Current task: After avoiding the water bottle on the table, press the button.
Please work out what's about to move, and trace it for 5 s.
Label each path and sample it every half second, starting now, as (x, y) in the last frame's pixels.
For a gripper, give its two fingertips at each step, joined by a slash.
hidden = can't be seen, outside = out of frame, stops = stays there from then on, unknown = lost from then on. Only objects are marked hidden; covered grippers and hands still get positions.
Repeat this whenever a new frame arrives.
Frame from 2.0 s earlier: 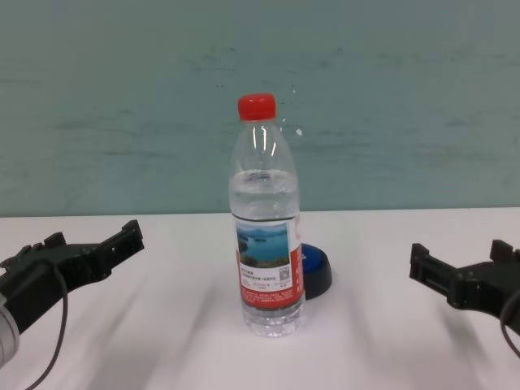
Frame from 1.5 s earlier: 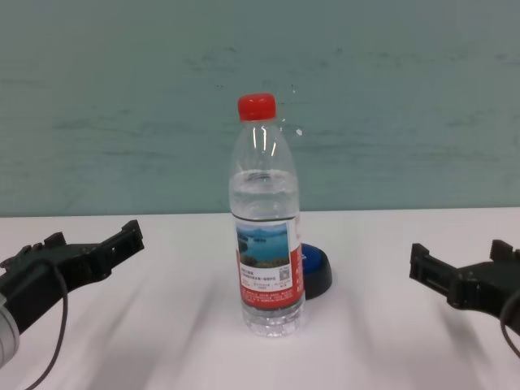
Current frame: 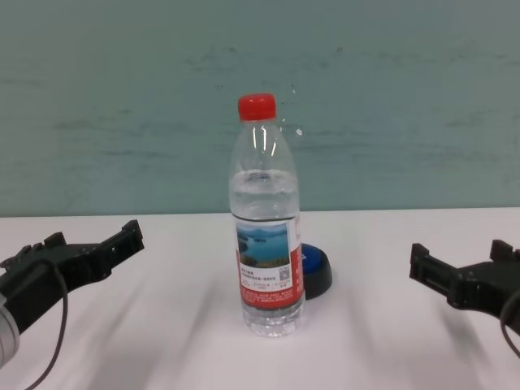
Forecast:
robot's left gripper: (46, 217)/(121, 223) (52, 214)/(127, 222) (53, 211)/(130, 221) (61, 203)/(141, 217) (84, 201)/(164, 217) (100, 207)/(178, 224) (114, 215)/(192, 232) (125, 217)/(201, 234) (129, 218)/(206, 236) (132, 218)/(208, 236) (122, 217)/(199, 234)

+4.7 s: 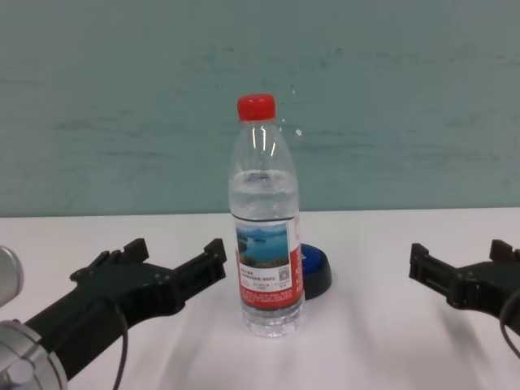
robot's left gripper: (130, 218)/(206, 236) (116, 216)/(193, 232) (106, 212)/(184, 229) (101, 210)/(179, 226) (91, 207)/(169, 222) (75, 205)/(153, 220) (67, 205)/(144, 219) (63, 204)/(140, 218) (65, 201)/(140, 217) (71, 200)/(145, 217) (77, 196)/(149, 213)

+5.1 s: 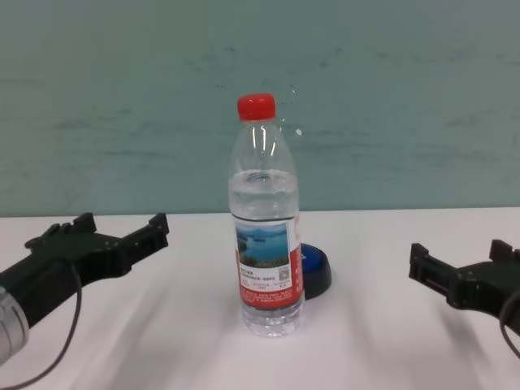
robot's left gripper: (78, 195)/(149, 212) (84, 188)/(154, 206) (93, 185)/(161, 204) (98, 186)/(164, 205) (101, 184)/(166, 204) (108, 176)/(171, 196) (121, 165)/(183, 187) (135, 161)/(195, 183) (144, 159)/(203, 182) (154, 157)/(213, 181) (163, 155)/(221, 180)

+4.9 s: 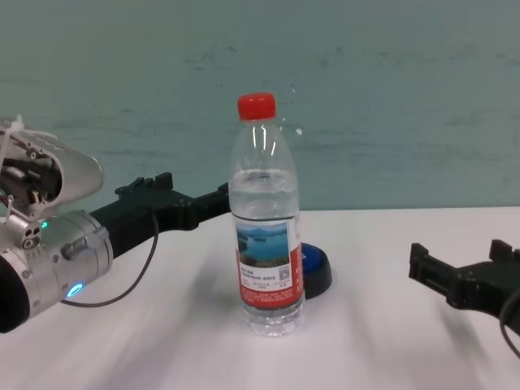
robot's left gripper: (162, 155)/(220, 180) (164, 156)/(222, 180) (164, 157)/(221, 182) (167, 157)/(223, 182) (170, 154)/(225, 180) (168, 153)/(223, 179) (156, 153)/(212, 178) (130, 153)/(187, 176) (93, 154)/(154, 175) (64, 159)/(129, 178) (46, 171)/(116, 189)

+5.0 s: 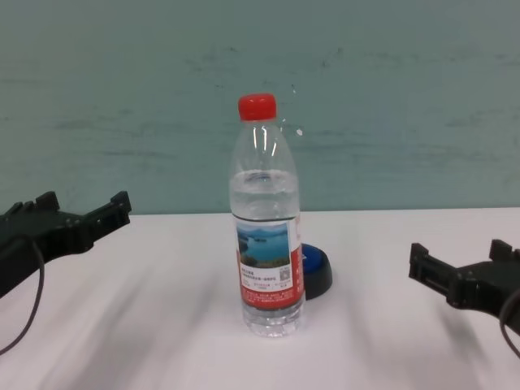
robot's left gripper: (46, 171)/(116, 189) (46, 181)/(120, 197) (67, 188)/(142, 205) (86, 194)/(162, 212) (97, 203)/(174, 220) (102, 206)/(178, 224) stops
robot's right gripper: (399, 247)/(472, 244) (399, 247)/(472, 244) (399, 247)/(472, 244) (399, 247)/(472, 244) (399, 247)/(472, 244) (399, 247)/(472, 244) (399, 247)/(472, 244) (400, 246)/(473, 243) (396, 237)/(466, 234) (387, 219)/(453, 216) (376, 204)/(439, 199)

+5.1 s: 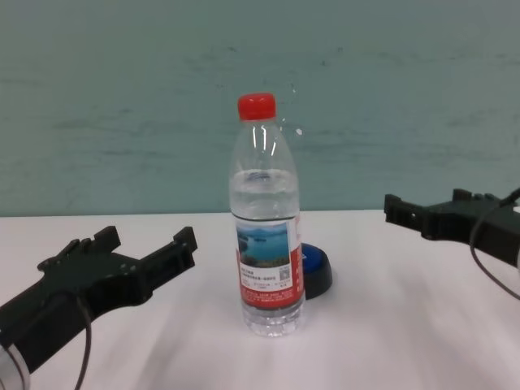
robot's right gripper: (373, 202)/(435, 197) (354, 198)/(414, 192) (341, 199)/(399, 194) (332, 204)/(389, 200) (324, 206)/(379, 202) (310, 209)/(364, 204) (297, 220)/(349, 214) (291, 232)/(343, 226) (292, 243)/(344, 236) (305, 236)/(357, 231) (333, 203)/(389, 200)

